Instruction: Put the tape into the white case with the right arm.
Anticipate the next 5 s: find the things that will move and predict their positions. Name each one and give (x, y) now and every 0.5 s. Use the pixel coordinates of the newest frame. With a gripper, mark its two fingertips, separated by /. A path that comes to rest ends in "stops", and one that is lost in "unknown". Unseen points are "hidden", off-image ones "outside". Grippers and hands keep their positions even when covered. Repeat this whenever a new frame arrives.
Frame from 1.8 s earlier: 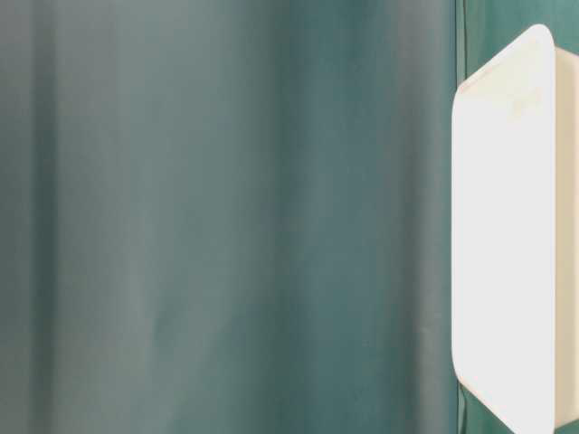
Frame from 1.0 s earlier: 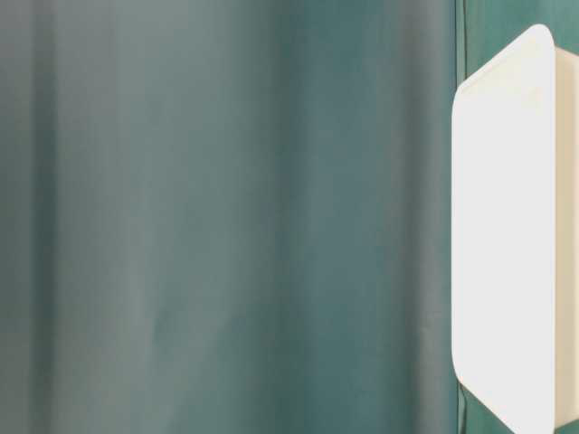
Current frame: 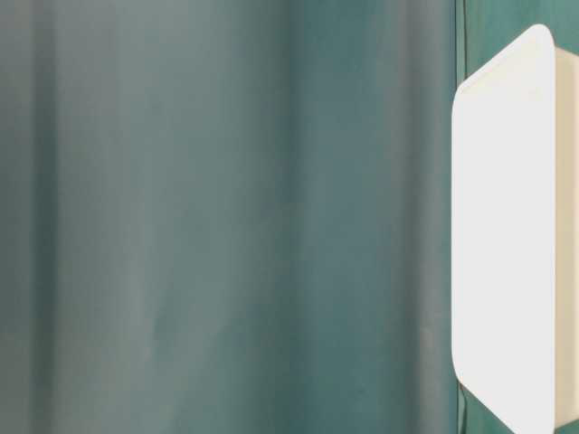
robot's right gripper: outside outside outside outside outside/(491, 35) outside outside outside outside outside outside

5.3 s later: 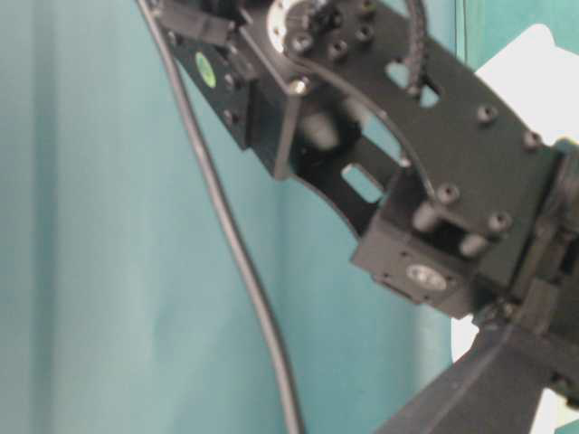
red tape roll: hidden hidden hidden (539, 368) (532, 358) (525, 348) (520, 338) stops
robot's right gripper: outside outside outside (510, 372)/(504, 366) (448, 339)/(445, 334) (455, 346)/(447, 335) (470, 354)/(447, 322) (477, 265)/(452, 242) (451, 121)/(431, 116) outside outside

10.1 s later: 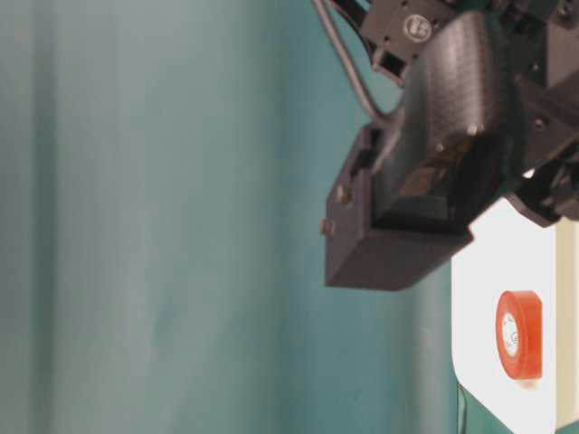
white tape roll: hidden hidden (547, 250) (463, 232) (432, 220) (456, 232) (509, 241) stops
robot's right gripper: outside outside outside (474, 242)/(469, 239) (448, 234)/(444, 230) (450, 247)/(438, 237) (468, 233)/(447, 217) (468, 99)/(445, 94) outside outside outside

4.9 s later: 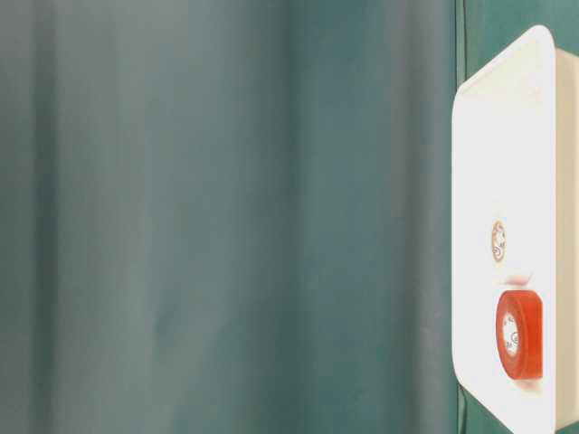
robot's right gripper: outside outside outside outside outside/(556, 7) outside outside outside outside outside outside

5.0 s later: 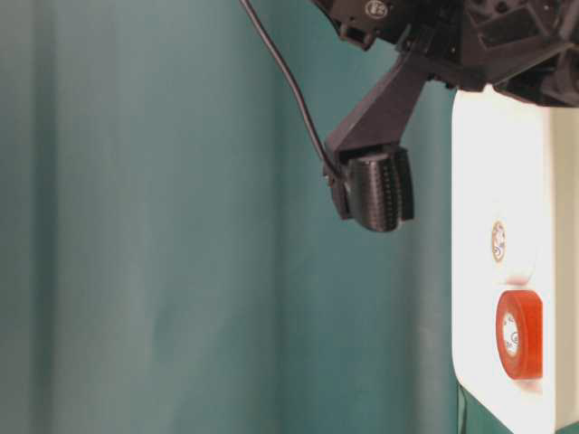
yellow tape roll: hidden hidden (553, 95) (510, 116) (461, 126) (456, 128) (487, 142) (513, 146) (517, 143) stops
robot's right gripper: outside outside outside (529, 134)/(524, 129) (473, 152)/(470, 146) (466, 157)/(465, 151) (476, 158)/(474, 151) (482, 174)/(470, 133) (476, 100)/(464, 64) outside outside

